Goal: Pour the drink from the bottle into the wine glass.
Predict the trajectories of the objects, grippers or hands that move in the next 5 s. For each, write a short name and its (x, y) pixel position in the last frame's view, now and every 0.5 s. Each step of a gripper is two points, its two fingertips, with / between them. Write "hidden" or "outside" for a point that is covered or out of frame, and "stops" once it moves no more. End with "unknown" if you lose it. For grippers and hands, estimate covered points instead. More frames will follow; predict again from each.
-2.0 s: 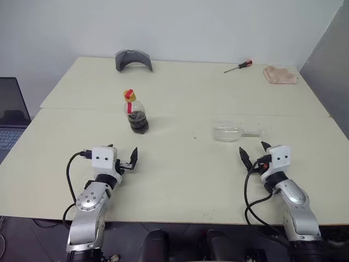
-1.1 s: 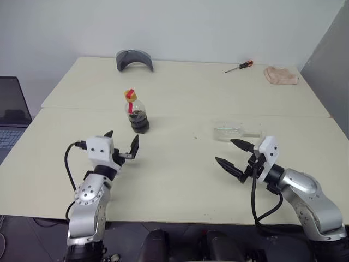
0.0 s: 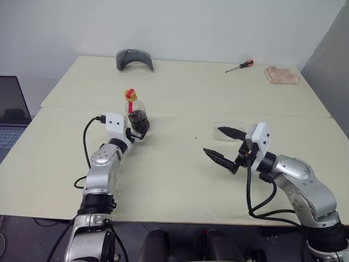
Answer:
plastic drink bottle: (136, 114) (136, 114) (138, 114) (182, 125) (213, 154) (214, 154) stops
yellow bottle cap with red tape: (130, 94) (130, 94) (133, 96) (181, 105) (220, 135) (223, 138) (223, 138) (222, 139) (221, 139) (224, 138) (225, 136)
left gripper: (125, 117)/(149, 121) (129, 109)/(152, 111) (132, 110)/(148, 112) (185, 118)/(193, 125) (219, 150)/(224, 160) (220, 151)/(226, 162) (221, 152)/(226, 162) (220, 151)/(225, 162) (220, 151)/(225, 162) (221, 150)/(226, 160) (221, 149)/(227, 159)
right gripper: (203, 148)/(218, 128) (202, 142)/(218, 122) (202, 140)/(218, 121) (212, 148)/(229, 128) (214, 141)/(232, 121) (212, 139)/(221, 128) (213, 138)/(221, 128) (212, 134)/(225, 122) (210, 131)/(228, 116) (212, 136)/(232, 124) (216, 137)/(226, 130)

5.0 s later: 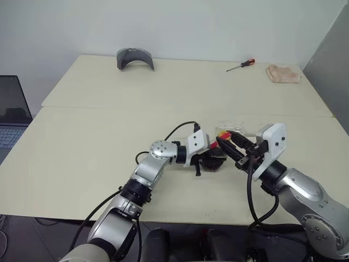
plastic drink bottle: (215, 153) (216, 154) (221, 154) stops
yellow bottle cap with red tape: (225, 136) (225, 138) (230, 139) (232, 138) (232, 139) (232, 139) (233, 138) (233, 137) (233, 135) (233, 131) (234, 126)
left gripper: (221, 149)/(227, 159) (221, 151)/(226, 162) (225, 151)/(230, 162) (227, 151)/(234, 162) (225, 151)/(231, 161) stops
right gripper: (216, 137)/(226, 130) (216, 142)/(223, 133) (221, 159)/(230, 139) (214, 130)/(231, 118) (244, 142)/(259, 130) (222, 132)/(238, 118) (231, 141)/(245, 129) (235, 144)/(249, 133) (222, 134)/(236, 124) (223, 130)/(236, 123) (224, 127)/(236, 122)

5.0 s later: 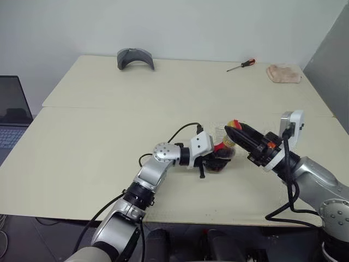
plastic drink bottle: (222, 154) (223, 154) (224, 152) (212, 138) (145, 115) (126, 108) (126, 110) stops
yellow bottle cap with red tape: (234, 126) (252, 142) (272, 163) (269, 163) hidden hidden hidden hidden (267, 162) stops
left gripper: (225, 150)/(231, 160) (226, 150)/(233, 160) (227, 149)/(234, 159) (213, 135)/(222, 144) (140, 110)/(153, 114) (119, 104)/(134, 105) (115, 113)/(133, 116) (107, 123)/(131, 128) (153, 123)/(171, 137) (185, 128)/(198, 149) (190, 133)/(200, 155)
right gripper: (224, 127)/(236, 122) (244, 142)/(255, 138) (264, 162)/(274, 159) (260, 166)/(281, 159) (198, 146)/(213, 126) (177, 143)/(190, 122) (186, 149)/(199, 129) (200, 157)/(212, 136) (235, 148)/(250, 128) (249, 141)/(261, 121) (246, 138)/(252, 120)

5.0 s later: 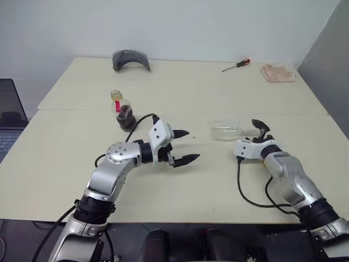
clear wine glass: (239, 132) (241, 127) (222, 110) (196, 104) (187, 109) (189, 115) stops
left gripper: (190, 133)/(200, 155) (189, 130)/(201, 151) (163, 128)/(178, 145) (151, 123)/(168, 138) (145, 120)/(163, 136) (145, 116)/(162, 132) (146, 111)/(164, 128) (135, 114)/(156, 127) (116, 120)/(141, 125) (113, 114)/(139, 118) (113, 113)/(136, 117)
right gripper: (246, 138)/(252, 120) (249, 129)/(251, 120) (224, 120)/(228, 116) (193, 116)/(199, 115) (183, 121)/(190, 119) (177, 127)/(192, 121) (185, 141)/(200, 128) (200, 160)/(212, 140) (200, 163)/(211, 139) (196, 164)/(204, 138) (195, 164)/(203, 136)

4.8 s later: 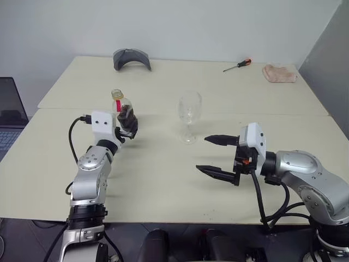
plastic drink bottle: (125, 111) (125, 111) (123, 110) (141, 97) (159, 83) (172, 73) (173, 71) (174, 69) stops
left gripper: (113, 114)/(137, 118) (112, 111)/(136, 116) (116, 106)/(131, 108) (134, 92)/(147, 96) (152, 77)/(164, 85) (166, 66)/(176, 76) (171, 64)/(174, 75) (177, 62)/(172, 75) (177, 62)/(171, 75) (175, 62)/(168, 74) (174, 60)/(167, 72)
right gripper: (196, 166)/(204, 139) (193, 160)/(202, 132) (193, 160)/(201, 132) (192, 142)/(205, 118) (191, 124)/(210, 104) (191, 113)/(213, 96) (192, 114)/(214, 98) (193, 114)/(214, 99) (192, 116)/(214, 101) stops

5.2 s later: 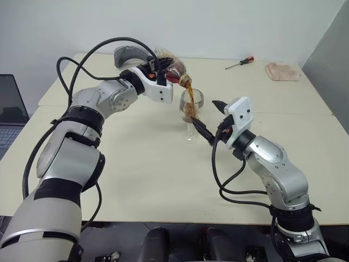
plastic drink bottle: (172, 67) (171, 65) (171, 64) (170, 64) (159, 72) (141, 86) (121, 100) (115, 114) (114, 113) (112, 112) (110, 111)
left gripper: (173, 58)/(167, 71) (172, 57)/(166, 69) (172, 56)/(165, 69) (172, 55)/(165, 68) (159, 65)/(157, 75) (137, 81)/(144, 87) (112, 98)/(128, 100) (107, 110)/(123, 112) (106, 111)/(123, 113) (103, 111)/(123, 115) (101, 112)/(125, 116)
right gripper: (191, 116)/(212, 101) (190, 117)/(210, 102) (190, 119)/(211, 103) (193, 121)/(214, 105) (189, 125)/(210, 107) (182, 132)/(201, 111) (174, 139)/(192, 118) (171, 148)/(183, 124) (169, 149)/(181, 124) (168, 150)/(180, 124) (167, 150)/(178, 124)

